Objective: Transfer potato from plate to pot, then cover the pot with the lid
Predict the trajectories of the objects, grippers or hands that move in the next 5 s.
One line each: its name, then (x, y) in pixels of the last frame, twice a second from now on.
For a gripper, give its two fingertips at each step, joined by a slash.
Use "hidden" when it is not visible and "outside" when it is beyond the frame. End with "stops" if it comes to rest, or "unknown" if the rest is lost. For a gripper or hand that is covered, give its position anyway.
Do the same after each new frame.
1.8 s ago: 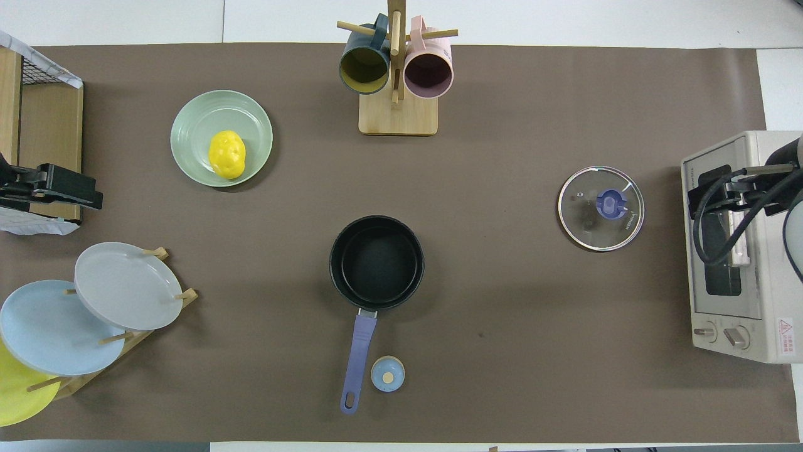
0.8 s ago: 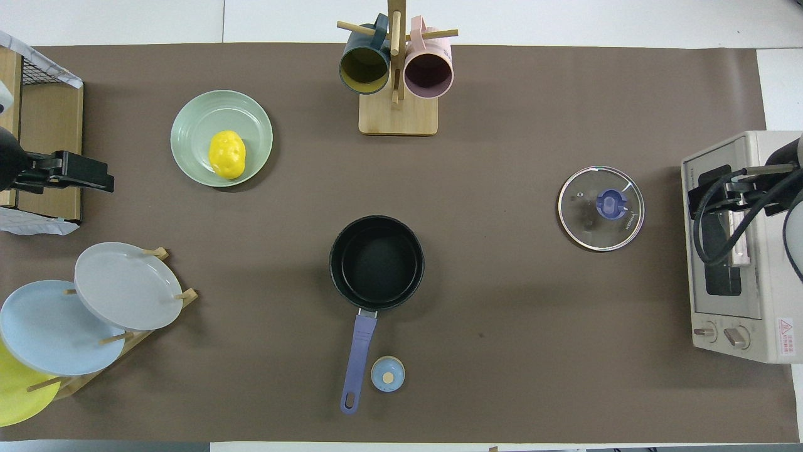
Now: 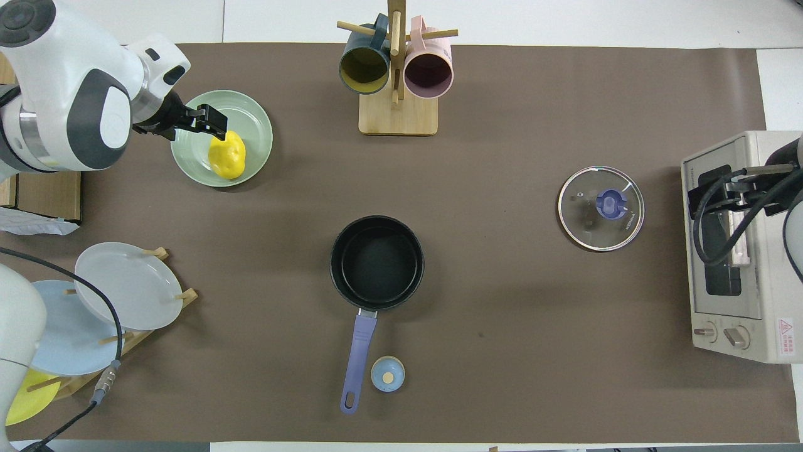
yellow potato: (227, 154) (227, 154) (226, 156) (225, 158) (217, 149) (272, 184) (345, 246) (369, 276) (379, 278) stops
robot's left gripper: (218, 131)/(171, 132) (232, 129)/(186, 127) (239, 140)/(195, 138) (239, 143)/(200, 141) (232, 135)/(201, 135) (270, 150)/(231, 158) (365, 236)/(331, 239) (381, 261)/(349, 262) (388, 259)/(357, 258) (396, 265)/(365, 263) (398, 266)/(368, 261)
robot's right gripper: (766, 207)/(695, 211) (773, 209)/(702, 211) (756, 202)/(689, 209) (748, 196)/(682, 205) (717, 181)/(656, 189) (652, 181)/(603, 191) (631, 191)/(588, 204) (628, 192)/(586, 206) (631, 196)/(592, 209) (623, 199)/(595, 209) (619, 200)/(590, 210)

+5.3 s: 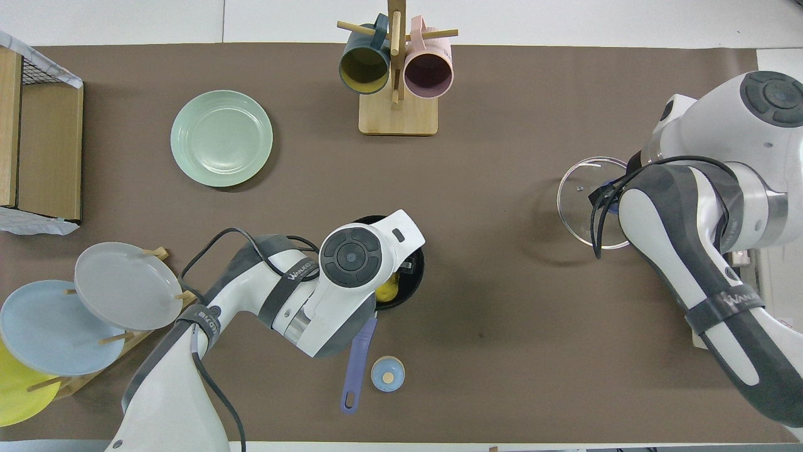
glass lid with blue knob: (604, 202) (634, 195) (595, 203) (487, 224) hidden hidden hidden hidden hidden hidden hidden
robot's left gripper: (399, 261)/(355, 254) (366, 227)/(314, 225) (231, 176)/(170, 181) (115, 169)/(50, 172) (86, 186)/(16, 188) (108, 195)/(40, 195) (105, 191)/(35, 191) stops
robot's right gripper: (625, 191)/(595, 204) (661, 181)/(627, 195) (647, 185)/(612, 198) (498, 219)/(460, 227) (406, 255)/(368, 259) (390, 261)/(355, 266) stops

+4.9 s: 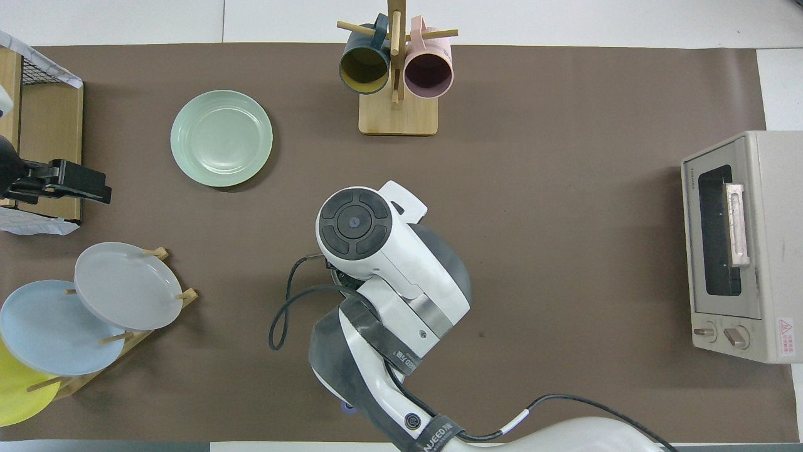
robot's right gripper: (394, 258)/(359, 262) (394, 259)/(359, 263) (392, 260)/(358, 263) (392, 260)/(358, 263) (402, 257)/(352, 262) (459, 217)/(401, 217) (652, 198)/(581, 196) (721, 210)/(649, 218) (721, 211)/(649, 215) (726, 214)/(653, 215) (739, 212)/(666, 211)

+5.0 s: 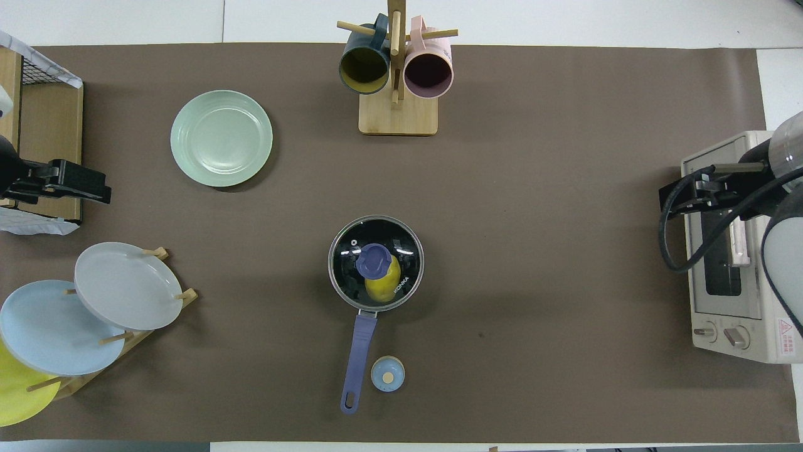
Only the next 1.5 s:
robot's right gripper: (739, 212)/(666, 211) (740, 212)/(666, 211) (759, 214)/(688, 209) (789, 213)/(717, 206)

